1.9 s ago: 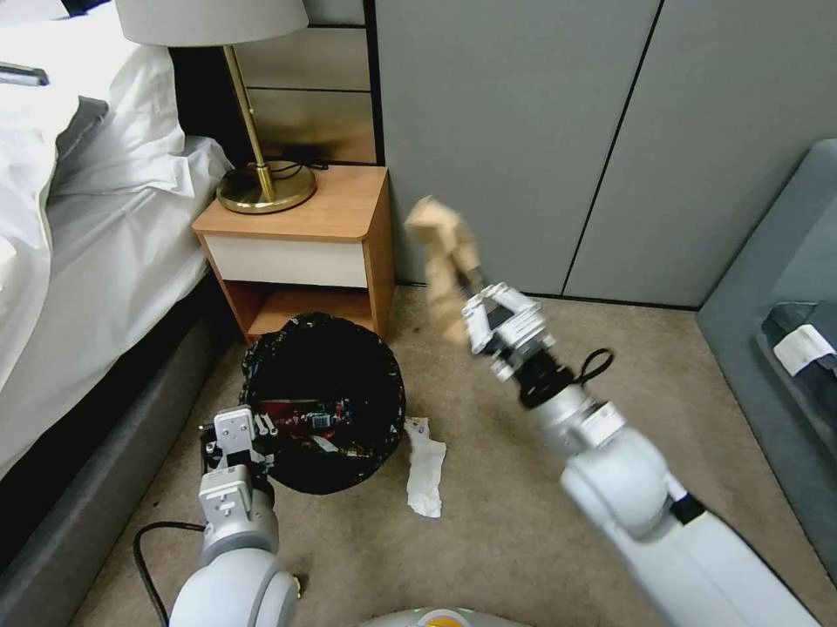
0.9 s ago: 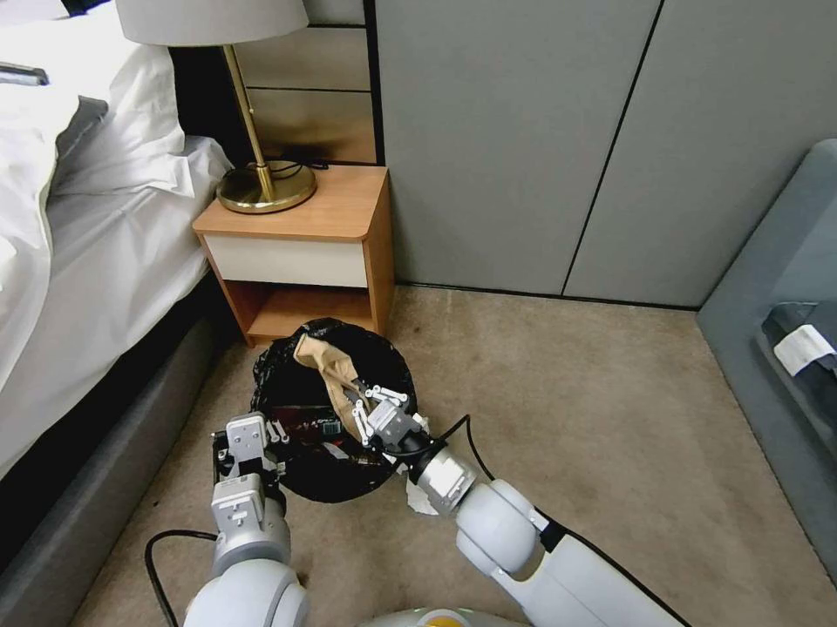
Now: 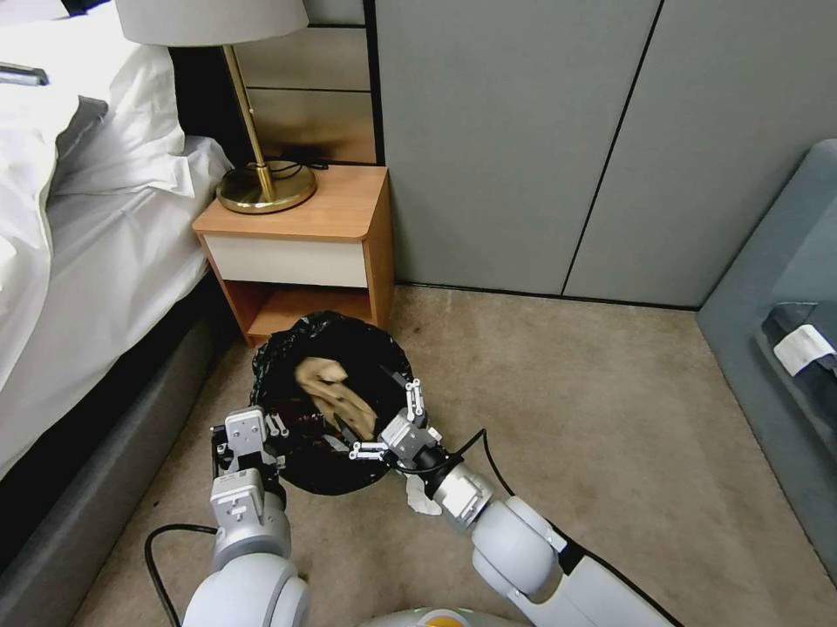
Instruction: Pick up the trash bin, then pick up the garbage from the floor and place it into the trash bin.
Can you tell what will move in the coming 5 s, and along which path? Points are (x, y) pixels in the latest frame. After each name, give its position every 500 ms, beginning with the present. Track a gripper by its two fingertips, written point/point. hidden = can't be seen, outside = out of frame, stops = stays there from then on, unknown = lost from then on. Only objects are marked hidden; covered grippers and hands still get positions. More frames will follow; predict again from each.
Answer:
trash bin with black liner: (332, 404) (333, 404) (327, 409) (312, 404) (306, 396) (308, 402) stops
brown paper bag: (336, 397) (337, 393) (337, 397) (327, 392) (322, 383) (323, 390) stops
white tissue: (420, 472) (420, 472) (420, 472) (420, 472) (420, 472) (420, 472) (420, 471) (421, 466) (424, 459) (427, 442) (428, 384)
robot's left gripper: (258, 393)/(259, 393) (259, 393)/(259, 393) (250, 400)/(251, 400) (233, 397)/(234, 397) (226, 390)/(227, 389) (231, 398)/(232, 398) (238, 401)/(238, 401) stops
robot's right gripper: (381, 369)/(336, 417) (380, 368)/(334, 420) (457, 290)/(385, 336) (542, 363)/(470, 380) (492, 402)/(440, 415) (455, 462)/(416, 485) (447, 456)/(410, 479) (445, 446)/(416, 466) (434, 444)/(423, 452) (431, 448)/(431, 448) (435, 425)/(435, 425)

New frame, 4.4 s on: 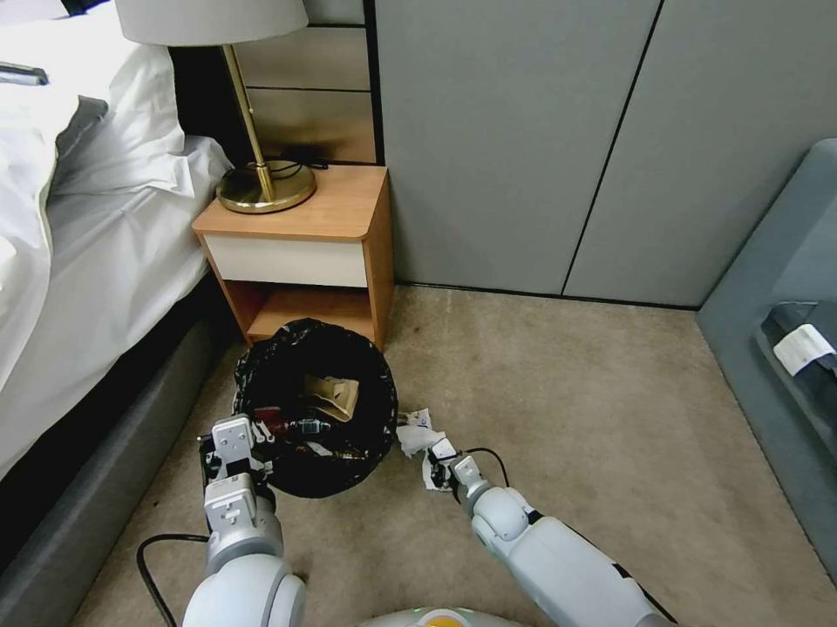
white tissue: (426, 453) (428, 395) (429, 338) (405, 305) (308, 366) (318, 397) (334, 397) (343, 394) (351, 390) (360, 390) (364, 405)
robot's right gripper: (430, 450)/(430, 450) (435, 434)/(435, 434) (459, 371)/(459, 371) (415, 282)/(415, 282) (296, 373)/(295, 373) (324, 390)/(323, 390) (345, 381)/(334, 392) (360, 371)/(321, 410) (363, 371)/(313, 422) (354, 374)/(302, 426) (376, 419)/(320, 452)

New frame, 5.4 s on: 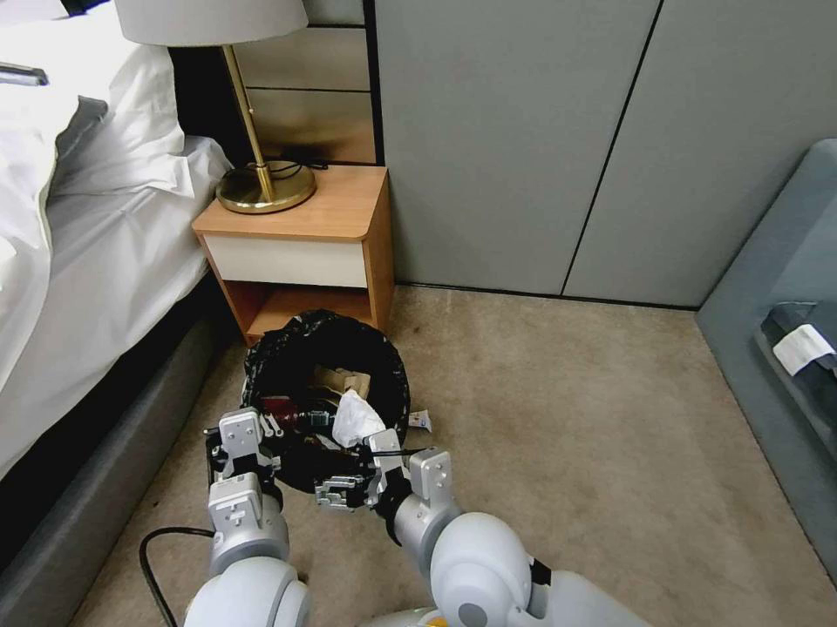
trash bin with black liner: (327, 404) (321, 401) (320, 404) (316, 407) (310, 404) (304, 400) (303, 400) stops
brown paper bag: (340, 391) (334, 390) (333, 395) (330, 397) (325, 393) (321, 390) stops
white tissue: (358, 422) (351, 424) (347, 429) (343, 432) (336, 429) (331, 425) (329, 425) stops
small clear printed wrapper: (411, 421) (411, 421) (411, 421) (411, 421) (411, 421) (411, 421) (409, 432) (407, 451) (405, 472) stops
robot's left gripper: (249, 392)/(250, 392) (245, 390)/(246, 390) (253, 397)/(253, 397) (242, 401)/(242, 401) (230, 396)/(230, 396) (225, 393)/(226, 393) (225, 394)/(225, 394) (227, 397)/(228, 397) (229, 398)/(230, 398) (224, 403)/(225, 403) (219, 398)/(220, 398)
robot's right gripper: (374, 448)/(314, 469) (392, 437)/(332, 461) (426, 413)/(366, 442) (485, 354)/(419, 382) (524, 378)/(458, 396) (520, 377)/(454, 395) (521, 377)/(456, 396) (518, 382)/(453, 401) (504, 383)/(439, 407) (480, 375)/(427, 410) (439, 433)/(417, 484)

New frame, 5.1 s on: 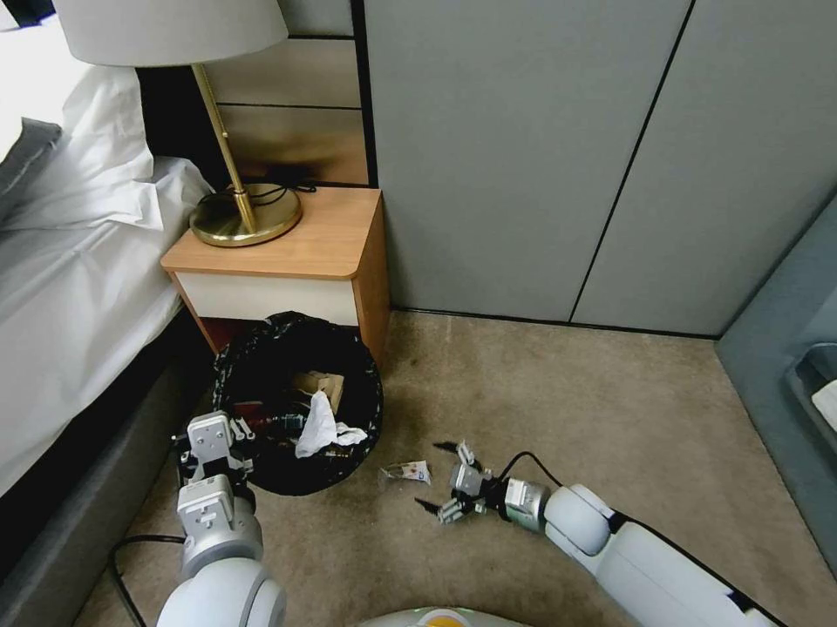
trash bin with black liner: (298, 404) (301, 408) (301, 415) (302, 418) (302, 419) (302, 418) (303, 416) (296, 412) (301, 411) (315, 417) (325, 421)
brown paper bag: (315, 392) (318, 396) (318, 403) (319, 405) (319, 406) (319, 404) (320, 402) (313, 400) (318, 400) (331, 404) (340, 406)
white tissue: (324, 428) (327, 433) (328, 439) (328, 442) (328, 444) (328, 442) (329, 439) (321, 436) (326, 436) (339, 442) (349, 444)
small clear printed wrapper: (405, 473) (405, 473) (405, 473) (405, 473) (405, 472) (403, 466) (408, 459) (411, 440) (451, 359) (415, 311) (359, 354)
robot's left gripper: (220, 398)/(220, 398) (222, 402)/(223, 402) (222, 411)/(223, 411) (223, 414)/(224, 413) (223, 413)/(223, 413) (224, 413)/(225, 413) (225, 411)/(225, 411) (217, 407)/(218, 407) (225, 405)/(226, 405) (240, 405)/(241, 405) (249, 406)/(250, 406)
robot's right gripper: (433, 450)/(417, 503) (414, 462)/(402, 514) (419, 453)/(406, 500) (415, 448)/(401, 494) (415, 447)/(402, 485) (408, 455)/(404, 469) (407, 462)/(406, 462) (407, 456)/(407, 456) (459, 367)/(459, 367) (419, 322)/(419, 323) (345, 379)/(345, 379)

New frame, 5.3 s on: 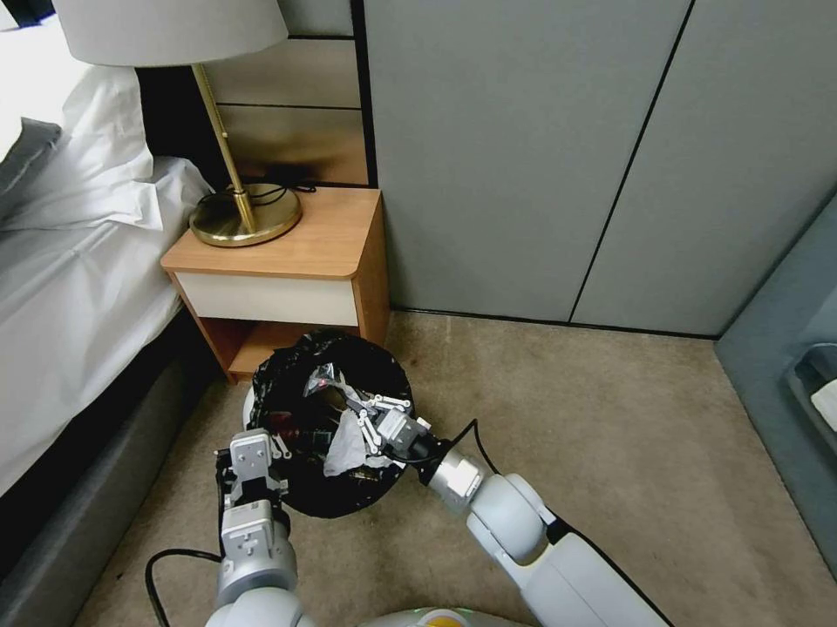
trash bin with black liner: (331, 423) (334, 423) (337, 423) (337, 423) (332, 420) (330, 425) (328, 432) (329, 437) (329, 441) (328, 449) (324, 460)
brown paper bag: (345, 408) (349, 408) (352, 408) (353, 408) (348, 403) (346, 410) (346, 418) (348, 423) (350, 429) (349, 437) (347, 448)
white tissue: (354, 445) (356, 447) (358, 448) (360, 449) (354, 445) (351, 451) (349, 459) (350, 463) (350, 466) (349, 474) (346, 484)
small clear printed wrapper: (326, 380) (327, 409) (329, 437) (331, 442) (326, 439) (322, 445) (321, 453) (321, 456) (322, 460) (320, 468) (317, 479)
robot's left gripper: (258, 411)/(259, 411) (265, 409)/(266, 409) (267, 408)/(268, 408) (265, 407)/(266, 407) (256, 406)/(257, 405) (251, 416)/(252, 416) (248, 419)/(249, 419) (244, 418)/(245, 418) (246, 423)/(246, 423) (253, 432)/(254, 432) (247, 444)/(247, 444)
robot's right gripper: (338, 389)/(337, 389) (346, 383)/(327, 407) (361, 368)/(320, 422) (401, 326)/(342, 386) (512, 339)/(441, 371) (535, 347)/(464, 372) (542, 345)/(469, 371) (539, 348)/(466, 371) (521, 350)/(450, 376) (511, 352)/(442, 382) (492, 367)/(425, 398)

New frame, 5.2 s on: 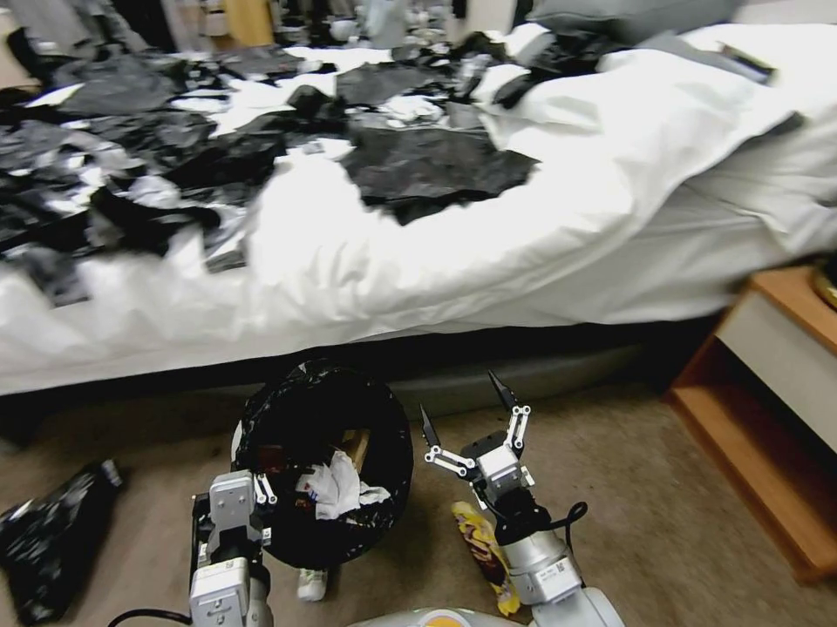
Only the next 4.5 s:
robot's right gripper: (488, 376)/(422, 407) (496, 380)/(430, 411) (504, 371)/(436, 398) (506, 370)/(439, 396) (508, 367)/(441, 393) (517, 357)/(449, 382) (561, 348)/(491, 368) (564, 374)/(503, 385) (521, 424)/(474, 436) (533, 447)/(491, 458)

